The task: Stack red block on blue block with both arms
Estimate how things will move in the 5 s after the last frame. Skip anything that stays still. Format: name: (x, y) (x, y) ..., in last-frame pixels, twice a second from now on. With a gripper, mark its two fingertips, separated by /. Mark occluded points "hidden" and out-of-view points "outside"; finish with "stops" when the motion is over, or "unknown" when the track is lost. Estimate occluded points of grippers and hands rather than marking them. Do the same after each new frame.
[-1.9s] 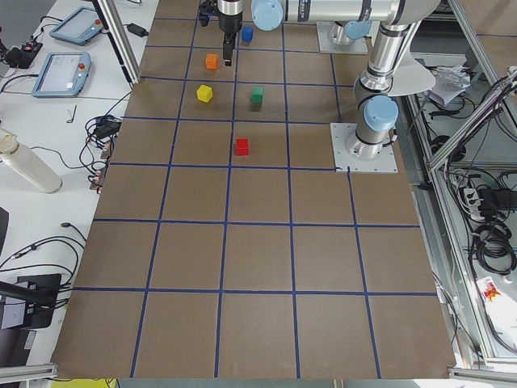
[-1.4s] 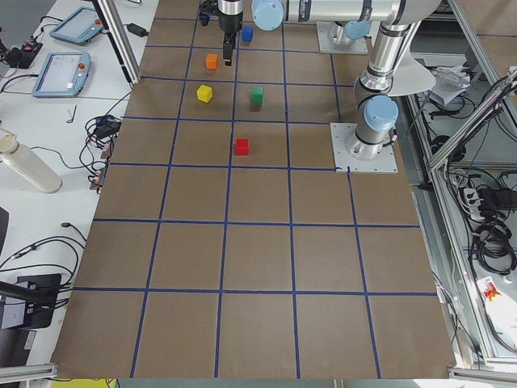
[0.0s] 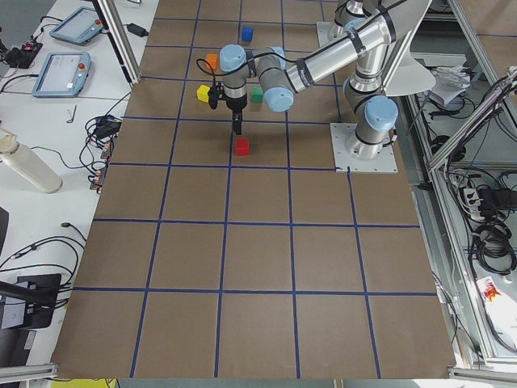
red block: (242, 147) (241, 147) (240, 147) (239, 146) (237, 117) (236, 87) (243, 61) (246, 64) (249, 67) stops
robot's left gripper: (239, 132)/(239, 115) (245, 149)/(244, 132) (245, 153)/(245, 138) (241, 150)/(241, 141) (227, 120)/(228, 111) (231, 78)/(232, 69) (244, 66)/(245, 57) (251, 68)/(251, 60) (253, 72)/(253, 64) (252, 70)/(252, 58) (240, 71)/(239, 57)

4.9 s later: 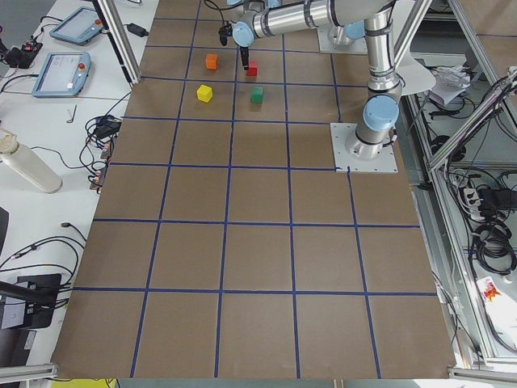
red block: (251, 69) (251, 69) (251, 69) (251, 69) (251, 69) (251, 69) (251, 69) (251, 66) (248, 49) (245, 32) hidden
robot's left gripper: (243, 70)/(242, 56) (237, 71)/(236, 56) (243, 67)/(243, 51) (248, 62)/(248, 45) (248, 64)/(248, 46) (249, 64)/(248, 46) (249, 65)/(249, 47) (250, 65)/(250, 48) (250, 65)/(250, 48) (249, 65)/(249, 48) (243, 66)/(244, 49)
robot's right gripper: outside outside (251, 11)/outside (248, 36)/(251, 24) (245, 56)/(248, 45) (245, 71)/(249, 59) (251, 73)/(253, 61) (254, 76)/(256, 64) (250, 68)/(251, 61) (246, 38)/(247, 32) (247, 22)/(248, 15)

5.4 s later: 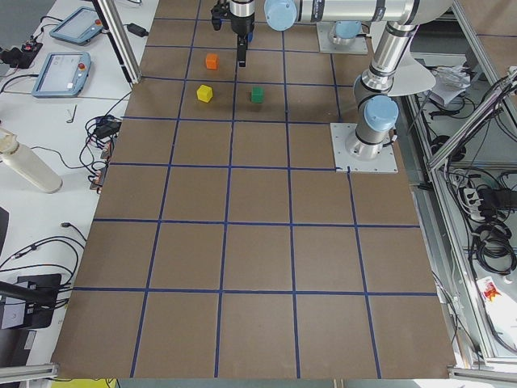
robot's right gripper: (246, 20)/(248, 14) (246, 24)/(249, 19) (248, 27)/(250, 21) (248, 29)/(250, 23) (248, 29)/(250, 23) (246, 30)/(249, 23) (245, 26)/(249, 16) (249, 6)/outside outside stops

